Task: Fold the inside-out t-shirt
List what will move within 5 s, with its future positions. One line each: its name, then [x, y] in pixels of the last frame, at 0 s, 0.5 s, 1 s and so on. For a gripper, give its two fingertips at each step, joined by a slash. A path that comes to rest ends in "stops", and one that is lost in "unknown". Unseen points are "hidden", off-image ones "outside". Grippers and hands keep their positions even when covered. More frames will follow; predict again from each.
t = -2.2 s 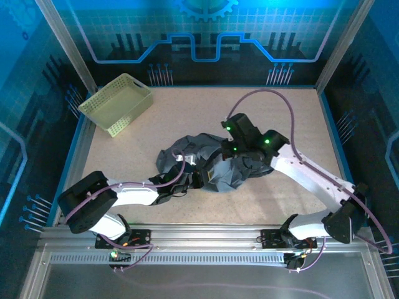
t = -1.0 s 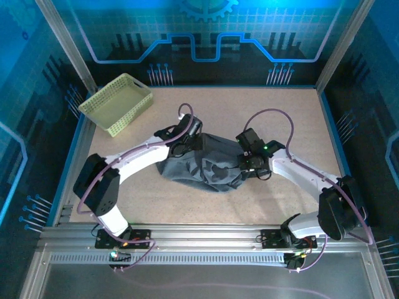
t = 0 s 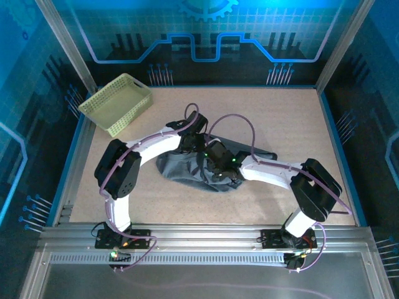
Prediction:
grey t-shirt: [211, 161] [205, 159] [175, 131] [173, 157] [179, 157] [179, 156] [181, 155] [181, 155] [181, 155] [182, 156] [200, 156]
robot's left gripper: [196, 147]/[200, 147] [187, 132]/[187, 132] [123, 90]/[123, 90] [177, 119]/[177, 119] [170, 125]/[171, 124] [171, 117]/[172, 117] [180, 112]/[180, 112] [180, 114]/[180, 114] stops
robot's right gripper: [217, 162]/[222, 160] [226, 148]/[227, 147] [231, 120]/[232, 119] [226, 158]/[226, 158] [215, 179]/[215, 179] [225, 157]/[225, 157] [234, 140]/[235, 139] [226, 154]/[237, 151] [221, 172]/[229, 170] [230, 171]/[231, 171] [262, 169]/[262, 169]

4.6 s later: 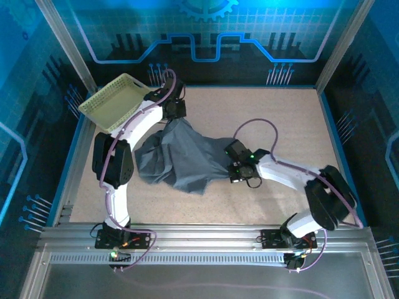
grey t-shirt: [183, 156] [204, 156] [216, 161] [219, 162] [225, 162] [231, 162] [234, 163] [232, 162] [217, 153] [204, 147] [205, 154]
robot's left gripper: [176, 113]/[177, 113] [187, 118]/[187, 118] [209, 127]/[210, 127] [204, 129]/[204, 129] [207, 129]/[208, 129] [187, 136]/[202, 135] [180, 153]/[196, 151] [192, 154]/[195, 153] [157, 123]/[157, 123] [175, 180]/[175, 180] [170, 177]/[170, 177]
robot's right gripper: [237, 174]/[238, 174] [272, 165]/[273, 165] [263, 149]/[263, 149] [279, 181]/[283, 183] [245, 163]/[259, 165] [262, 165]/[274, 172] [233, 155]/[251, 156] [217, 164]/[226, 163] [229, 126]/[230, 126] [248, 178]/[260, 180] [222, 158]/[237, 156]

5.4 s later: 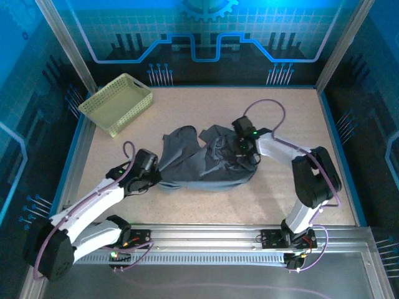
robot's left gripper: [155, 177]/[155, 177] [138, 167]/[154, 160] [196, 159]/[213, 158] [204, 161]/[206, 161] [197, 165]/[197, 165] [193, 161]/[194, 161] [185, 158]/[194, 157] [210, 160]/[223, 164] [217, 161]/[220, 161] [203, 162]/[203, 162] [202, 161]/[202, 161]
robot's right gripper: [244, 150]/[245, 150] [252, 154]/[266, 156] [231, 152]/[244, 153] [219, 158]/[229, 159] [218, 158]/[222, 158] [223, 148]/[223, 147] [226, 146]/[226, 146] [220, 140]/[220, 140] [221, 141]/[222, 141] [225, 139]/[233, 139] [210, 167]/[219, 162]

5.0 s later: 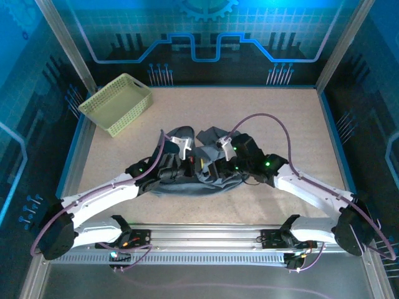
robot's left gripper: [202, 162]/[202, 162] [205, 152]/[207, 153] [203, 158]/[211, 159] [207, 161]/[217, 164] [212, 153]/[221, 156] [217, 156]/[217, 156] [221, 152]/[222, 152] [205, 171]/[217, 177] [213, 174]/[225, 178] [196, 187]/[197, 188] [188, 177]/[200, 179]
robot's right gripper: [210, 167]/[219, 162] [213, 156]/[213, 155] [226, 145]/[227, 145] [225, 146]/[225, 146] [225, 147]/[225, 147] [229, 147]/[230, 147] [232, 144]/[233, 144] [249, 171]/[250, 171] [250, 173]/[251, 173] [249, 174]/[249, 174] [243, 173]/[252, 172]

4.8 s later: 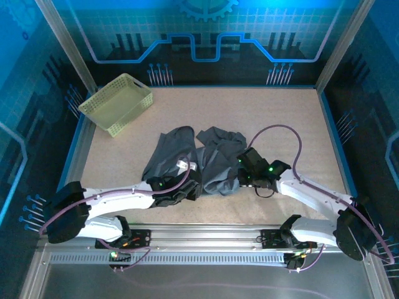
grey t-shirt: [196, 163] [197, 163] [197, 163] [205, 164] [213, 165] [215, 166] [216, 166] [216, 166] [220, 150] [224, 135] [217, 128]
robot's left gripper: [188, 184]/[198, 186] [179, 171]/[194, 172] [129, 182]/[145, 174] [139, 190]/[149, 183] [140, 187]/[150, 179] [148, 187]/[156, 182] [152, 189]/[156, 186] [153, 185]/[153, 185] [128, 122]/[128, 122] [127, 101]/[127, 101] [126, 100]/[126, 100]
robot's right gripper: [243, 177]/[246, 177] [245, 169]/[256, 169] [242, 170]/[247, 171] [268, 162]/[268, 162] [295, 165]/[295, 165] [297, 162]/[298, 163] [297, 162]/[297, 162] [297, 161]/[297, 161] [329, 118]/[329, 118] [353, 91]/[354, 92] [323, 87]/[323, 87]

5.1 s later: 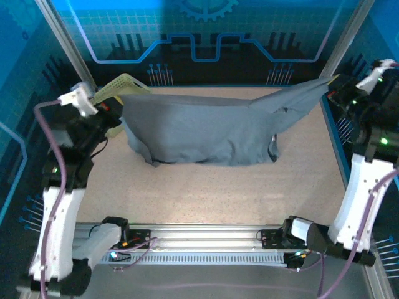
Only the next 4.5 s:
grey t-shirt: [215, 127] [228, 132] [224, 160] [231, 141] [234, 147] [234, 149] stops
robot's left gripper: [117, 97]/[117, 97] [90, 98]/[91, 98] [141, 110]/[141, 110] [152, 107]/[158, 103] [159, 157]/[181, 155] [162, 174]/[184, 177] [157, 171]/[173, 171] [147, 167]/[157, 165] [158, 162]/[158, 162] [141, 172]/[151, 169]
robot's right gripper: [334, 81]/[335, 81] outside [330, 72]/[331, 72] [313, 75]/[314, 75] [296, 94]/[305, 99] [250, 148]/[266, 153] [245, 164]/[261, 171] [258, 162]/[273, 171] [265, 162]/[279, 171] [270, 159]/[285, 169]

